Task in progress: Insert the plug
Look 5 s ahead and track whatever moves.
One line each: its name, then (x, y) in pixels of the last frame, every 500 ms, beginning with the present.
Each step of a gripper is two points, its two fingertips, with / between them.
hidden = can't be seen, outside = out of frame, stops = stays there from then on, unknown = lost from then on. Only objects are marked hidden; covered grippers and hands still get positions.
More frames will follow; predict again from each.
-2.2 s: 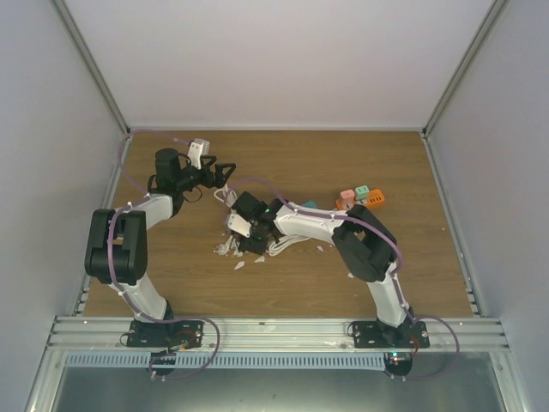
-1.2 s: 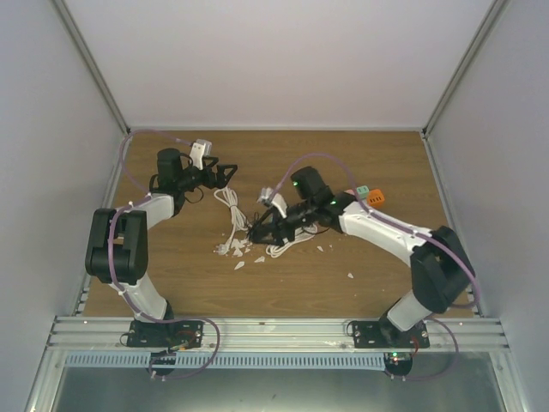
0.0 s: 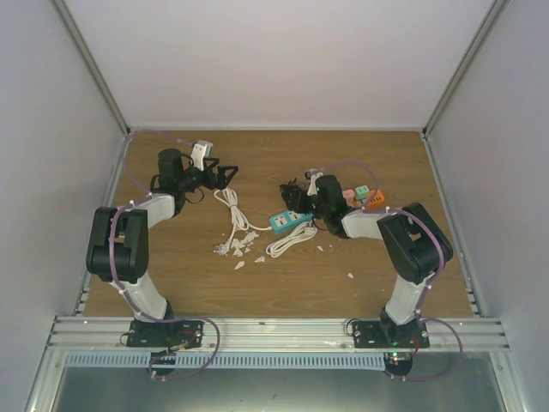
black power adapter plug: (288, 194) (293, 199) (289, 200) (284, 201) (277, 203) (274, 203) (274, 203) (274, 203) (274, 197) (274, 188) (277, 178)
robot's left gripper: (218, 161)/(237, 169) (222, 161)/(240, 169) (223, 163)/(241, 171) (226, 161)/(244, 169) (252, 187)/(266, 206) (251, 175)/(269, 189) (260, 188)/(278, 200) (264, 199)/(282, 209) (273, 200)/(279, 204) (270, 170)/(275, 174) (276, 173)/(277, 179)
robot's right gripper: (283, 194)/(297, 194) (288, 199)/(301, 202) (287, 195)/(298, 200) (278, 199)/(290, 206) (282, 189)/(297, 190) (284, 198)/(302, 195) (325, 201)/(351, 204) (333, 213)/(362, 211) (330, 215)/(360, 212) (311, 223)/(335, 211) (293, 222)/(298, 205)

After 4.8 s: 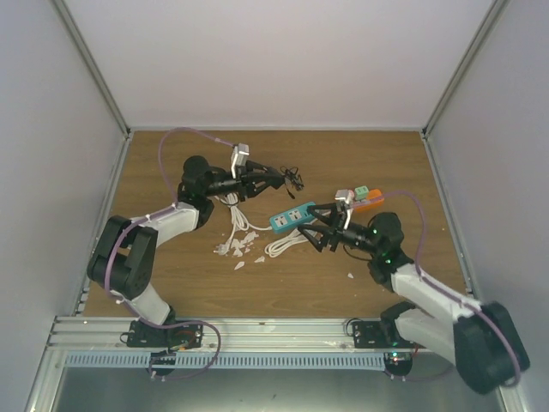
black power adapter plug: (278, 179) (275, 177) (275, 177) (275, 179) (275, 179) (277, 179) (297, 163) (314, 173) hidden hidden (288, 212)
robot's left gripper: (276, 172)/(277, 177) (274, 170)/(275, 177) (273, 171)/(274, 178) (273, 174)/(274, 182) (274, 175)/(275, 183) (274, 172)/(276, 186) (247, 158)/(260, 182) (226, 165)/(241, 180) (229, 174)/(241, 188) stops
robot's right gripper: (299, 227)/(308, 208) (278, 202)/(280, 189) (266, 203)/(268, 188) (271, 196)/(273, 182) (272, 192)/(273, 181) (271, 189)/(272, 183) (295, 171)/(302, 167) (312, 192)/(319, 186) (288, 186)/(288, 178) (299, 206)/(298, 198) (290, 212)/(288, 205)

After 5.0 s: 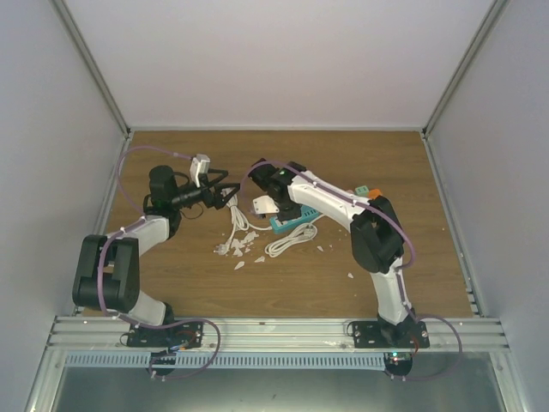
black power adapter plug: (288, 212) (286, 214) (284, 216) (286, 218) (283, 216) (277, 216) (274, 217) (273, 211) stops
robot's left gripper: (226, 173)/(239, 186) (224, 172)/(237, 184) (223, 172)/(237, 184) (222, 172)/(236, 183) (223, 173)/(236, 184) (220, 172)/(234, 182) (214, 171)/(229, 180) stops
robot's right gripper: (290, 212)/(288, 204) (286, 212)/(284, 204) (286, 214)/(283, 207) (288, 216)/(286, 208) (286, 213)/(284, 206) (282, 214)/(279, 207) (280, 217)/(275, 206) (272, 224)/(260, 197) (267, 160)/(283, 129) (278, 181)/(278, 181) (273, 182)/(273, 182)

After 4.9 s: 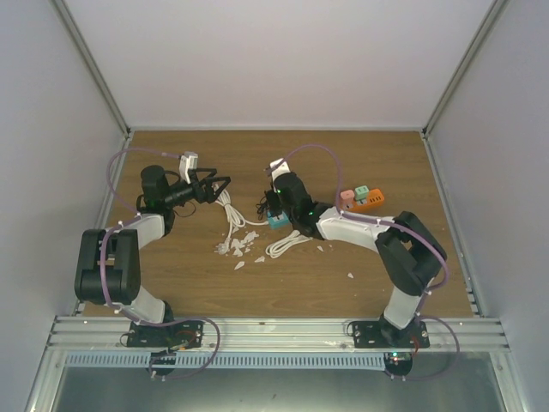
robot's left gripper: (215, 171)/(229, 179) (215, 172)/(229, 180) (215, 172)/(229, 180) (215, 172)/(229, 180) (214, 172)/(228, 179) (252, 180)/(265, 195) (273, 198)/(292, 217) (277, 196)/(295, 216) (282, 197)/(297, 216) (287, 204)/(297, 220) (289, 202)/(297, 215)
robot's right gripper: (274, 179)/(274, 179) (273, 192)/(273, 192) (274, 173)/(274, 173) (264, 200)/(264, 200) (270, 183)/(291, 176) (330, 203)/(362, 208) (337, 207)/(369, 211) (337, 208)/(369, 212) (334, 210)/(367, 213) stops

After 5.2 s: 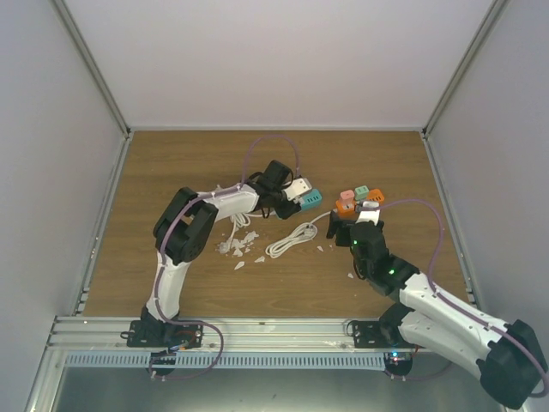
teal power strip: (298, 203) (300, 195) (301, 187) hidden hidden (301, 185) stops
orange power strip with pink and green cubes: (360, 202) (360, 202) (360, 202) (360, 202) (360, 202) (360, 202) (360, 201) (359, 201) (355, 203) (342, 208) (324, 205)
robot's left gripper: (291, 196)/(299, 210) (296, 178)/(304, 191) (297, 158)/(310, 183) (343, 170)/(349, 200) (345, 186)/(352, 214) (338, 202)/(345, 221) (339, 206)/(343, 218) (329, 212)/(334, 223) (319, 220)/(320, 222) (298, 218)/(298, 220) (281, 208)/(282, 209)
robot's right gripper: (332, 212)/(364, 215) (332, 212)/(364, 215) (346, 209)/(378, 216) (377, 212)/(405, 228) (366, 213)/(396, 227) (364, 212)/(394, 226) (363, 212)/(393, 225) (362, 213)/(392, 225) (361, 213)/(391, 225) stops

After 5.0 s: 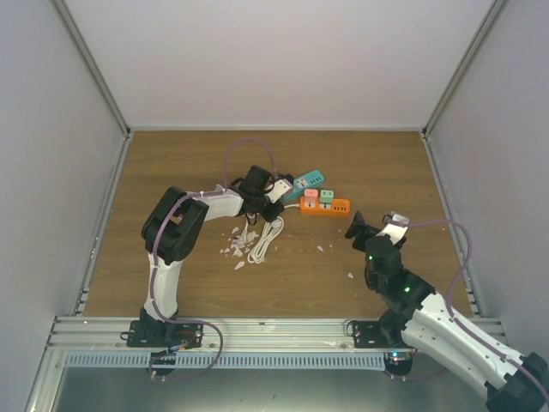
orange power strip with pink and green cubes: (324, 205) (313, 203) (312, 203) (312, 203) (312, 203) hidden hidden hidden hidden (305, 191) (305, 191)
robot's left gripper: (281, 208)/(282, 209) (270, 214)/(272, 215) (261, 206)/(283, 222) (320, 214)/(325, 222) (359, 204)/(362, 210) (355, 204)/(361, 211) (342, 199)/(350, 207) (333, 192)/(343, 200) (322, 193)/(332, 200) (300, 195)/(309, 203) (276, 228)/(276, 228)
robot's right gripper: (357, 213)/(388, 224) (355, 213)/(385, 224) (353, 213)/(383, 223) (360, 212)/(390, 225) (386, 217)/(410, 235) (378, 218)/(405, 236) (372, 216)/(400, 233) (368, 216)/(396, 231) (365, 216)/(395, 231) stops

